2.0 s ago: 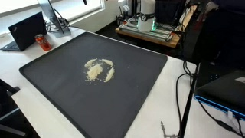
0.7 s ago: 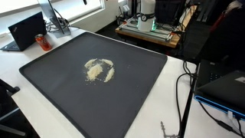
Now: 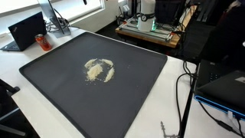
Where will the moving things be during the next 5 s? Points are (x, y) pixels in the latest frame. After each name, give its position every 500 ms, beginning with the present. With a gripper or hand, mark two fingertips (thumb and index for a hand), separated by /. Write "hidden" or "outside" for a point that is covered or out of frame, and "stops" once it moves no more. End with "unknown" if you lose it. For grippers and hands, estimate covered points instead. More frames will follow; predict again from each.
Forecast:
white plastic scraper: hidden (217, 36) (169, 19) (127, 2) (119, 1) (113, 0) (110, 0) (108, 0) (106, 0) (100, 13) (93, 42)
human hand: outside (226, 34)/(224, 43) (176, 22)/(169, 23) (132, 7)/(122, 5) (124, 6)/(113, 6) (119, 5)/(107, 5) (117, 5)/(104, 6) (133, 15)/(124, 18) (166, 33)/(165, 35) outside outside
gripper: (86, 4)/(105, 0) outside outside outside outside outside outside outside outside (98, 8)/(99, 8) (94, 38)/(95, 38)

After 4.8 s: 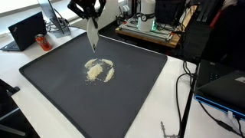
white plastic scraper: (93, 34) (94, 53) (96, 58) (107, 68) (108, 72) (104, 73) (100, 74) (88, 75) (79, 72) (83, 64) (87, 61)
gripper: (94, 27)/(95, 27) (96, 45)/(97, 45) (99, 49)/(100, 50) (113, 61)/(113, 61) (124, 68)/(125, 69) (123, 71)/(123, 72) (110, 69)/(111, 69) (95, 68)/(96, 69) (83, 64)/(84, 64) (88, 56)/(89, 56) (91, 54)/(92, 54)

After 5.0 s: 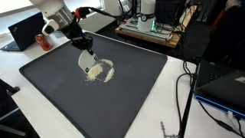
white plastic scraper: (87, 61) (86, 61) (85, 61) (84, 61) (85, 58) (86, 54) (86, 50) (87, 44) (89, 39) (95, 41) (101, 43)
gripper: (91, 54)/(92, 54) (86, 54)/(87, 54) (88, 57)/(88, 57) (92, 59)/(92, 59) (94, 56)/(94, 56) (94, 54)/(94, 54) (94, 51)/(93, 51) (94, 47)/(94, 46) (95, 39)/(95, 39) (103, 42)/(103, 42) (107, 42)/(107, 42)

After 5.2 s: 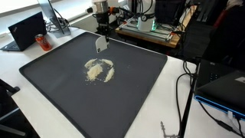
white plastic scraper: (102, 44) (98, 27) (93, 18) (88, 38) (87, 55) (86, 57) (86, 62) (89, 66) (91, 68) (90, 69) (89, 70)
gripper: (107, 42)/(107, 42) (101, 25)/(101, 25) (98, 5)/(99, 5) (91, 33)/(92, 33) (89, 46)/(90, 47) (88, 49)/(89, 49) (87, 54)/(88, 54) (90, 60)/(90, 60) (91, 61)/(91, 61) (89, 62)/(90, 62) (87, 64)/(88, 64)

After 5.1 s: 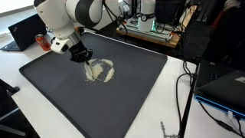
white plastic scraper: (89, 71) (86, 72) (82, 74) (78, 73) (78, 69) (78, 65) (78, 60) (79, 55) (80, 54) (84, 54) (93, 54)
gripper: (87, 64)/(88, 64) (85, 66)/(86, 65) (82, 66)/(83, 66) (79, 66)/(80, 66) (81, 64)/(81, 64) (83, 59)/(83, 59) (85, 55)/(85, 55) (86, 52)/(86, 52) (87, 51)/(87, 52) (89, 50)/(90, 51) (97, 48)/(98, 48)

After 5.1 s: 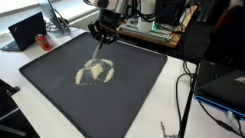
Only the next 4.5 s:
white plastic scraper: (95, 54) (98, 67) (99, 72) (100, 76) (101, 81) (90, 74) (79, 67) (73, 57) (70, 49) (63, 47)
gripper: (98, 48)/(99, 48) (102, 57)/(103, 57) (103, 67)/(103, 67) (106, 71)/(106, 72) (107, 73)/(107, 73) (100, 70)/(101, 71) (84, 60)/(85, 60) (78, 49)/(79, 49) (75, 42)/(76, 42) (70, 42)/(70, 42)

